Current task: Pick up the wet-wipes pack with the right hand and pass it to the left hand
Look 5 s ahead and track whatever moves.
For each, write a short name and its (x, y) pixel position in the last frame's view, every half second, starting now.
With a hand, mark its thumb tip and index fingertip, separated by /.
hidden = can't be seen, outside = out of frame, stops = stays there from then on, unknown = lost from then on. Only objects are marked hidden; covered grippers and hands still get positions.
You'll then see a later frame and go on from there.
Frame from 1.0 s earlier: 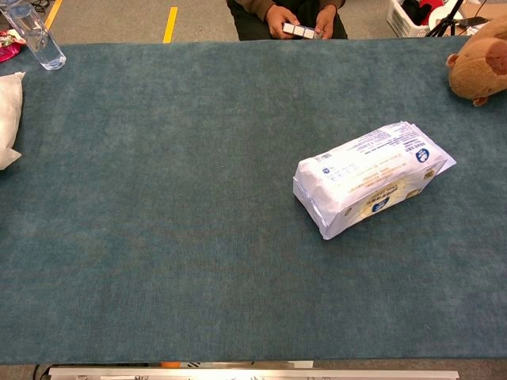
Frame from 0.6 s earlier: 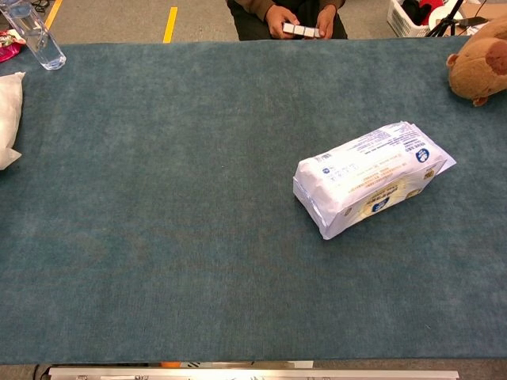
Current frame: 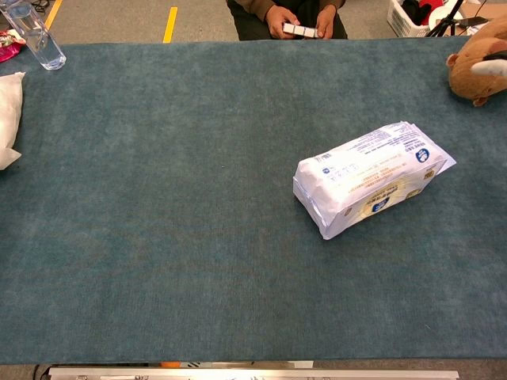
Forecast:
lavender wet-wipes pack: (370, 179) (370, 179) (373, 186) (371, 183) (348, 160) (303, 128) (243, 108) (193, 106) (161, 107) (147, 104) (130, 106)
right robot hand: (505, 136)/(471, 69) (421, 173)/(371, 104) (417, 191)/(367, 129) (422, 189)/(371, 126) (392, 166)/(359, 106) (347, 135)/(323, 73) (291, 118)/(269, 53) (240, 121)/(223, 56) (209, 123)/(194, 60) (195, 124)/(185, 62) (180, 127)/(171, 66)
left robot hand: outside outside outside outside outside outside outside (15, 108)/(23, 33) (18, 107)/(25, 31) (30, 111)/(36, 35) (44, 112)/(56, 43)

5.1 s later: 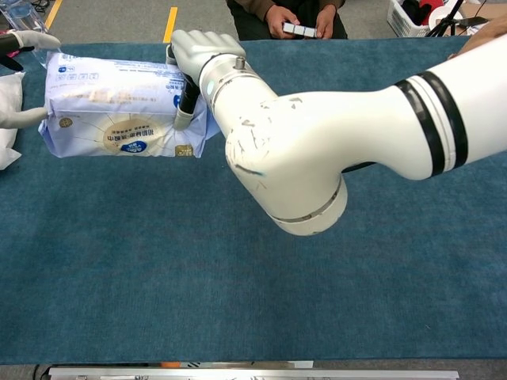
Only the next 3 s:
lavender wet-wipes pack: (126, 106) (117, 105) (110, 107) (106, 114) (101, 119) (90, 127) (82, 120)
right robot hand: (177, 127)/(168, 66) (165, 128)/(161, 67) (154, 125)/(150, 62) (151, 126)/(145, 64) (151, 135)/(136, 68) (188, 115)/(163, 27) (296, 101)/(270, 8)
left robot hand: (47, 112)/(60, 44) (46, 107)/(65, 46) (46, 118)/(68, 53) (47, 126)/(61, 67) (33, 123)/(48, 68) (23, 122)/(38, 75) (9, 111)/(21, 67)

